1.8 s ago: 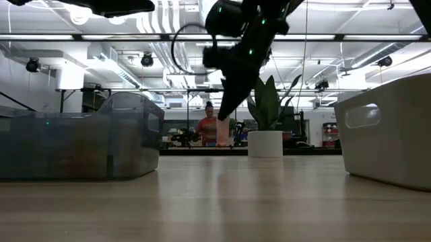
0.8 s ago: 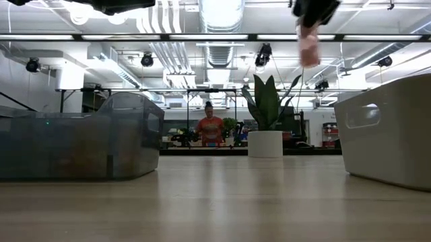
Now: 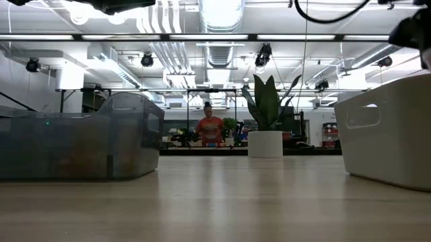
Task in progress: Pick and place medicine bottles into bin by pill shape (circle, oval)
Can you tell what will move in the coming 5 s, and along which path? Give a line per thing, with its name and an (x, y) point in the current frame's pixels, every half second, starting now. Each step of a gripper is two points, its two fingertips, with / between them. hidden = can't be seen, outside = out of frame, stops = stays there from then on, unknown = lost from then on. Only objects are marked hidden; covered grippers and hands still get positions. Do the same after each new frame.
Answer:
robot's left gripper: (154, 1)/outside (154, 1)/outside (154, 1)/outside (154, 1)/outside (154, 0)/outside outside outside outside outside outside outside
robot's right gripper: outside outside outside outside outside outside/(420, 50) outside (279, 10)/(275, 12) (281, 28)/(278, 30) (292, 17)/(289, 18) (292, 18)/(289, 19)

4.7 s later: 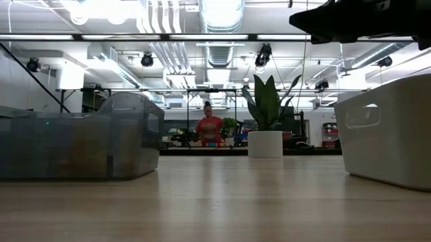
amber medicine bottle with white cap: hidden hidden hidden hidden hidden hidden hidden hidden hidden (50, 74) (52, 106)
robot's left gripper: outside outside outside outside outside outside outside outside outside (64, 59)/(72, 54) (55, 84)/(61, 82)
robot's right gripper: (292, 18)/(290, 19) (291, 19)/(289, 20) (291, 19)/(289, 20) (291, 19)/(289, 20) (291, 19)/(289, 20) (292, 22)/(289, 23) (292, 23)/(289, 24) (292, 23)/(289, 24) (292, 23)/(289, 25) (292, 24)/(289, 25) (292, 28)/(290, 29)

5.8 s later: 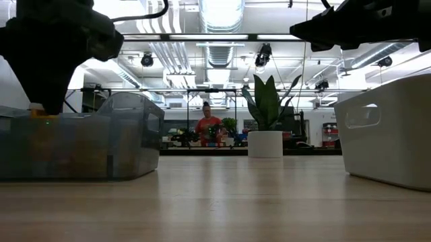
robot's left gripper: (45, 111)/(52, 110) (44, 112)/(52, 110) (47, 94)/(55, 90) outside outside (113, 14)/(113, 14) (108, 22)/(108, 22) (104, 31)/(104, 31) (103, 44)/(103, 44) stops
robot's right gripper: (292, 28)/(290, 30) (292, 29)/(290, 30) (292, 28)/(290, 29) (289, 6)/(286, 7) (289, 12)/(287, 13) (308, 14)/(306, 15) (328, 16)/(325, 17) (344, 21)/(341, 22) (348, 38)/(345, 39) (348, 59)/(345, 60) (348, 66)/(346, 70)

